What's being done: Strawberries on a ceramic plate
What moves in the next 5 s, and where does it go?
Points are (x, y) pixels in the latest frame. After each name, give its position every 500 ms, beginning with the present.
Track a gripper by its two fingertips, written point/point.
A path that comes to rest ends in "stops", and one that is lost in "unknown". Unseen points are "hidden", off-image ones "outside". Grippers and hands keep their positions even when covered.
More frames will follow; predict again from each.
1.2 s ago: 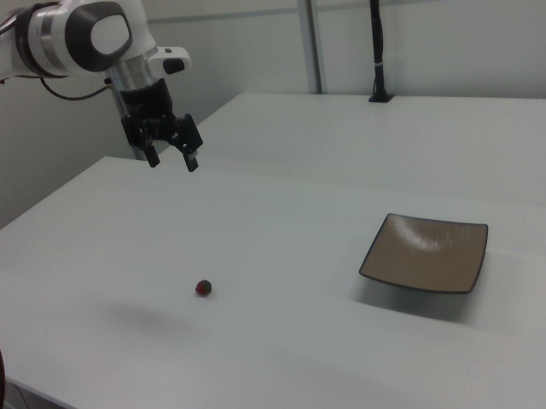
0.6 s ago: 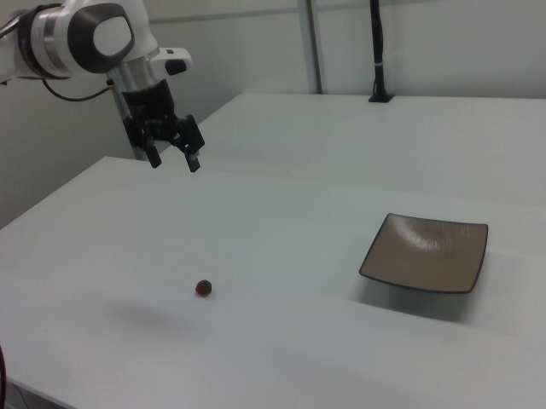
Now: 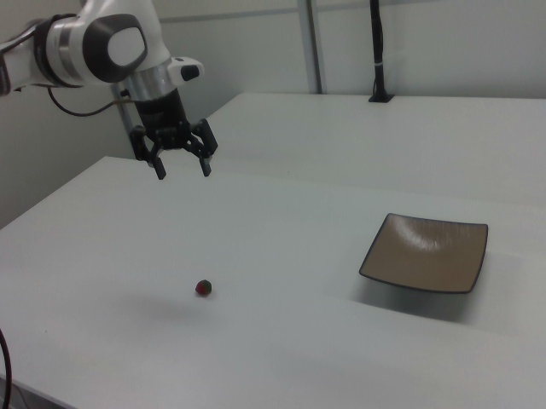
small red strawberry: (204, 288) (204, 288) (204, 288) (204, 288) (204, 288) (205, 282) (208, 271) (222, 244) (259, 199) (306, 199) (341, 213)
gripper: (207, 175)/(165, 178) (214, 198)/(171, 204) (223, 231)/(183, 236) (217, 254)/(177, 258) (217, 272)/(177, 276) (223, 284)/(188, 290) (214, 289)/(199, 292) (229, 246)/(213, 249) (267, 195)/(251, 197) (316, 200)/(299, 202) (370, 206)/(353, 209)

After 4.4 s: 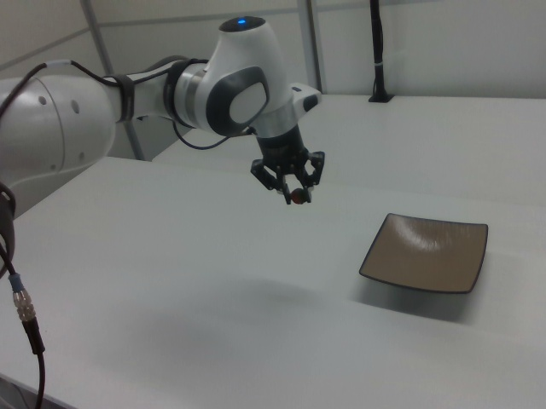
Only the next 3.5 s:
small red strawberry: (299, 196) (335, 210) (370, 225) (403, 239) (416, 248) (429, 258) (434, 262) (434, 262)
gripper: (308, 200)/(291, 202) (362, 203)/(345, 206) (398, 219)/(381, 222) (412, 239)/(395, 243) (422, 234)/(386, 244) (420, 216)/(378, 227) (345, 186)/(301, 183) (241, 163)/(203, 153)

